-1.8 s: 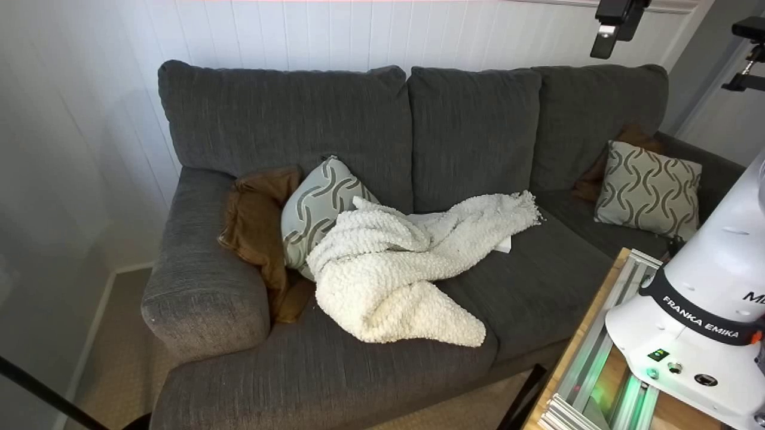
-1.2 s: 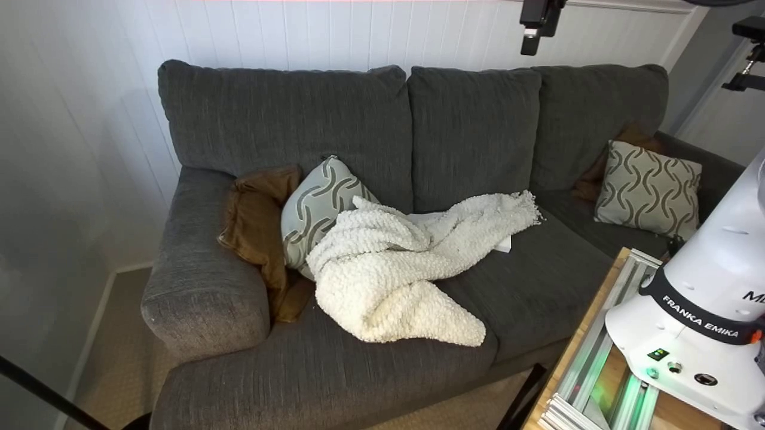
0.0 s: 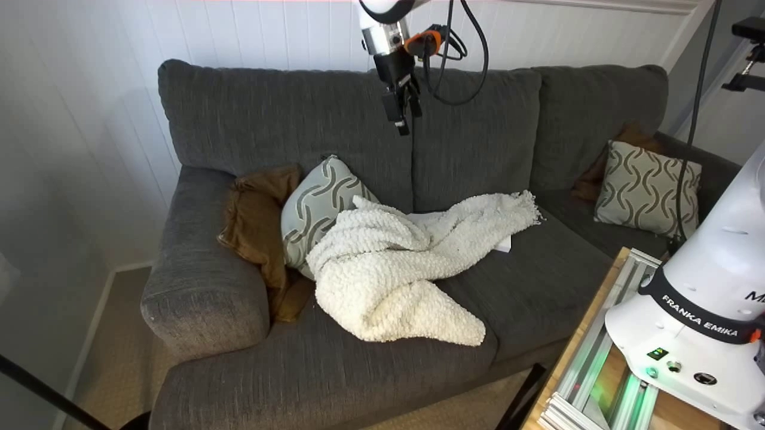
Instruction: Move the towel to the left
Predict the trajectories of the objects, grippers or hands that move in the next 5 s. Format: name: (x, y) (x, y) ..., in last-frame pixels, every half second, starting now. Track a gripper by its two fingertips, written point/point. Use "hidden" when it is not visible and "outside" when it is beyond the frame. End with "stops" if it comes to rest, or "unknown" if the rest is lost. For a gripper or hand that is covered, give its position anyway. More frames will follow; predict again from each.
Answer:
white knitted towel: (404, 265) (404, 265) (404, 265) (404, 265) (404, 265) (404, 265) (404, 265) (404, 265) (404, 264) (399, 259) (389, 252)
gripper: (418, 116)/(406, 134) (416, 114)/(404, 132) (402, 154)/(394, 171) (376, 179)/(374, 196) (371, 180)/(371, 196) (368, 191)/(371, 206) (357, 206)/(365, 219) (354, 216)/(360, 222) (362, 218)/(362, 219) (334, 196)/(335, 197) (302, 169)/(302, 171)

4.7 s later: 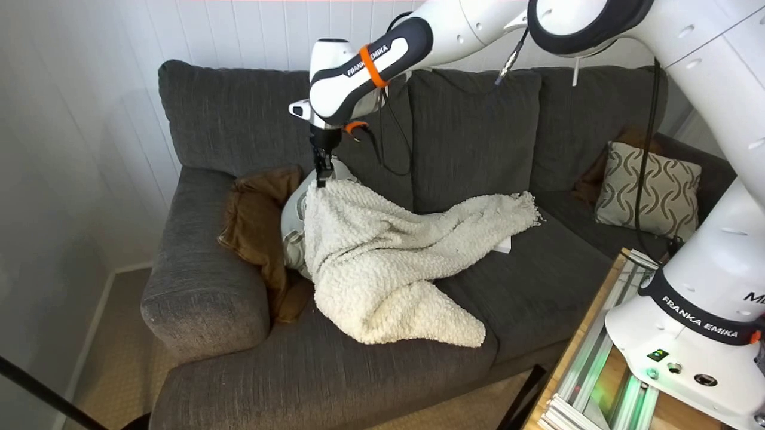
white knitted towel: (396, 257) (386, 249) (383, 245) (379, 236) (367, 215) (359, 202) (356, 204) (350, 218) (347, 232) stops
gripper: (321, 185)/(322, 186) (296, 161)/(296, 162) (300, 152)/(300, 154) (290, 115)/(290, 117) (272, 2)/(271, 4) outside outside (261, 17)/(255, 24) (285, 34)/(265, 48) (314, 33)/(286, 43) (351, 49)/(322, 43)

